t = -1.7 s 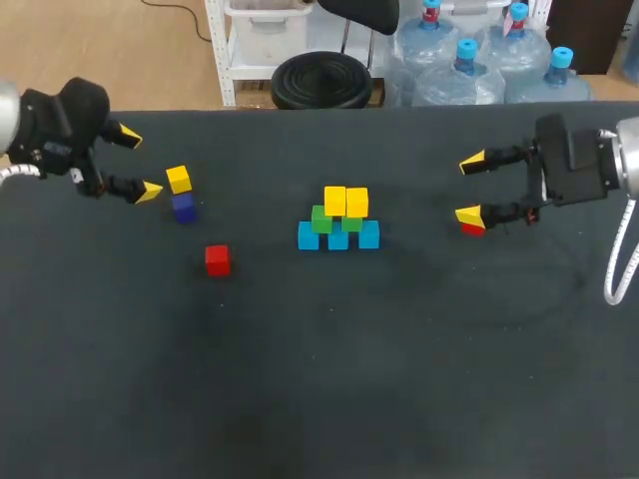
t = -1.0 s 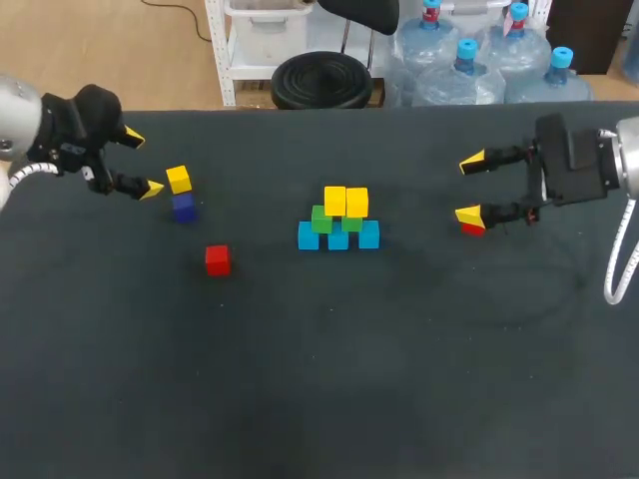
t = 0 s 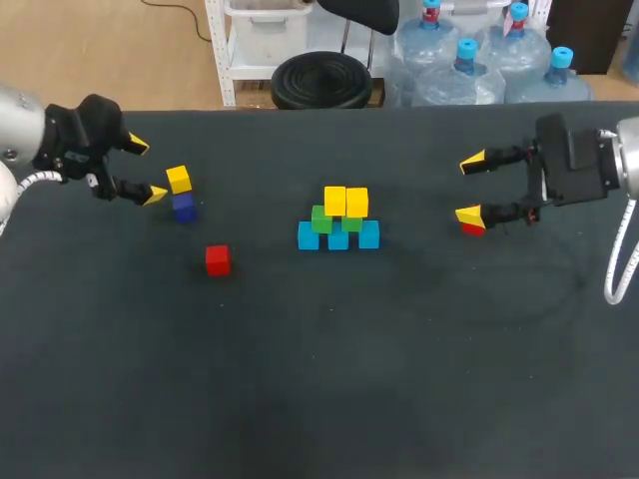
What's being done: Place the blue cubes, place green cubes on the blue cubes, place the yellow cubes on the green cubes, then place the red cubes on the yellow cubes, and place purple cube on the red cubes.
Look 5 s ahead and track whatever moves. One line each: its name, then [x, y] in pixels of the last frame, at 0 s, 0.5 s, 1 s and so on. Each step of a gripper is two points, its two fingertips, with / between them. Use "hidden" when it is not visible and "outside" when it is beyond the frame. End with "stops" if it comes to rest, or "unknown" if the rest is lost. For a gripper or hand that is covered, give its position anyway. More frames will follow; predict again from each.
yellow cube: [179, 180] [179, 180] [179, 180] [179, 179] [181, 175] [182, 171] [199, 152] [231, 152] [261, 162] [282, 177] [295, 189]
robot's left gripper: [144, 151]/[160, 192] [142, 150]/[161, 191] [159, 153]/[177, 192] [167, 163]/[177, 187] [170, 168]/[178, 186] [174, 166]/[179, 180] [195, 143]/[198, 157] [227, 143]/[227, 158] [258, 153]/[259, 169] [280, 168]/[282, 184] [291, 180]/[293, 196]

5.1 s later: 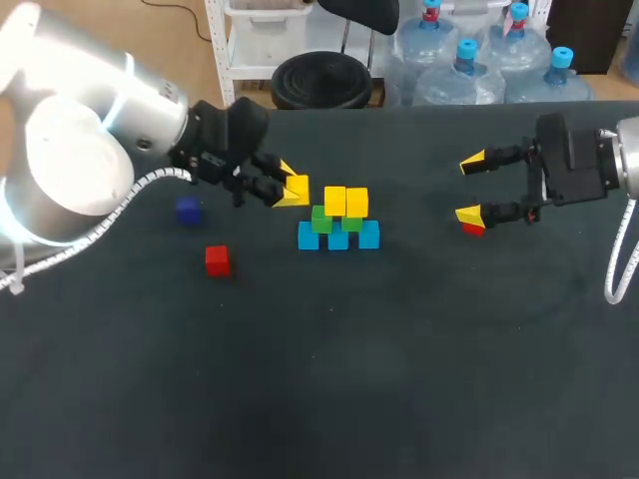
yellow cube: [298, 191] [303, 198] [307, 199] [310, 200] [312, 199] [312, 200] [313, 201] [313, 202] [313, 202] [313, 202] [282, 210]
robot's left gripper: [293, 181]/[295, 197] [299, 189]/[300, 205] [305, 191]/[306, 207] [306, 191]/[308, 207] [308, 189]/[309, 205] [308, 190]/[309, 206] [308, 192]/[309, 208] stops

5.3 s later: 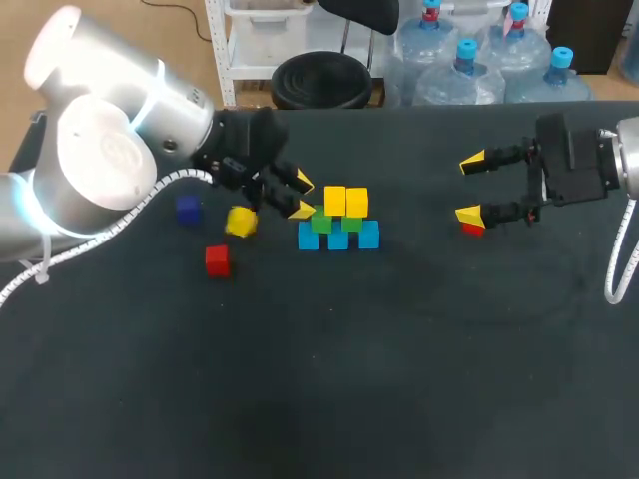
yellow cube: [241, 222] [188, 229] [188, 229] [188, 229] [188, 229] [188, 229] [188, 229] [188, 229] [187, 229] [187, 229] [192, 221]
robot's left gripper: [309, 190]/[310, 211] [294, 179]/[295, 200] [239, 187]/[239, 216] [191, 177]/[188, 225] [183, 180]/[173, 217] [183, 191]/[170, 229] [189, 206]/[177, 243] [196, 210]/[183, 248] [193, 215]/[182, 247] [188, 218]/[182, 239] [193, 215]/[189, 231]

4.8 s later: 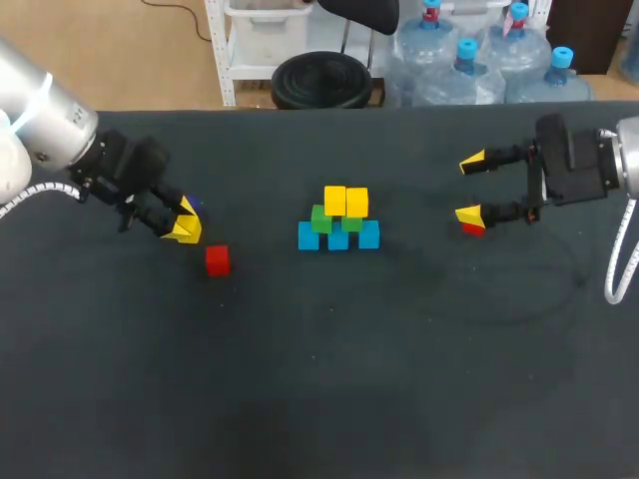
yellow cube: [188, 229] [200, 206] [234, 191] [252, 187] [270, 183] [289, 179] [296, 185] [303, 191] [306, 195] [310, 199] [310, 199]
robot's left gripper: [191, 218]/[186, 234] [201, 195]/[199, 210] [235, 179]/[232, 194] [262, 167]/[260, 182] [280, 163]/[279, 177] [291, 167]/[290, 182] [298, 168]/[297, 184] [304, 178]/[303, 194] [309, 182]/[309, 198] [312, 186]/[312, 202] [313, 187]/[312, 202]

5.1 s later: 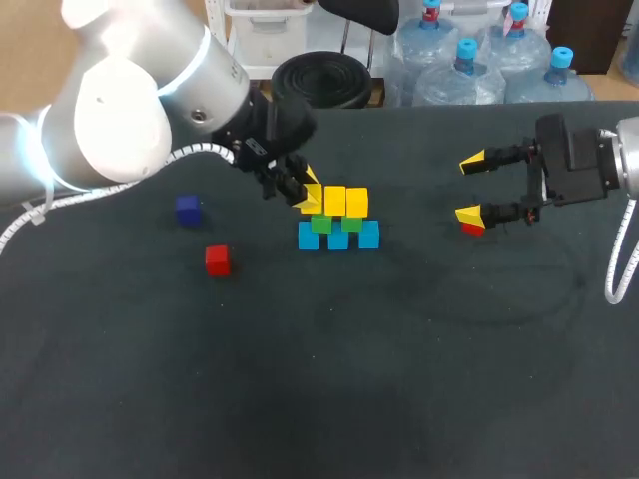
yellow cube: [310, 199] [312, 201] [312, 201] [313, 201] [313, 201] [313, 201] [306, 202] [266, 210] [258, 212] stops
robot's left gripper: [313, 187]/[312, 202] [312, 188]/[312, 204] [313, 188]/[313, 204] [314, 188]/[314, 204] [315, 189]/[315, 204] [314, 189]/[314, 204] [314, 186]/[314, 209] [314, 172]/[313, 216] [297, 168]/[294, 213] [293, 164]/[284, 209] [293, 166]/[283, 211]

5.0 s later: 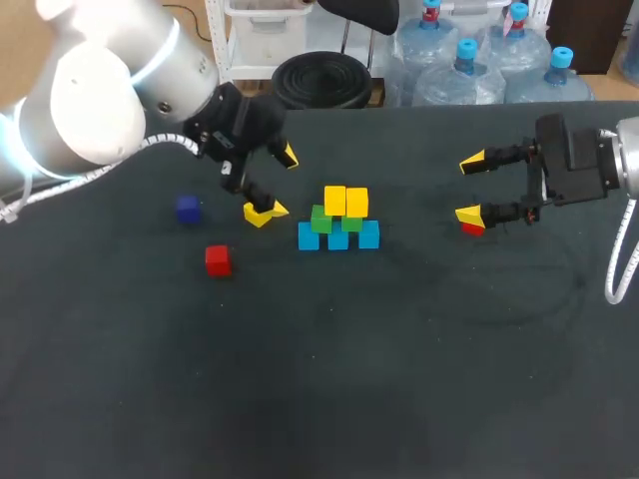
yellow cube: [258, 212] [258, 212] [258, 212] [258, 212] [258, 212] [259, 212] [267, 205] [279, 194] [292, 183] [298, 184] [302, 194]
robot's left gripper: [293, 166]/[283, 211] [284, 169]/[265, 213] [275, 169]/[250, 210] [268, 176]/[244, 213] [267, 190]/[248, 215] [267, 199]/[254, 215] [270, 186]/[262, 200] [282, 166]/[278, 180] [298, 164]/[297, 179] [299, 172]/[298, 187] [301, 181]/[302, 197]

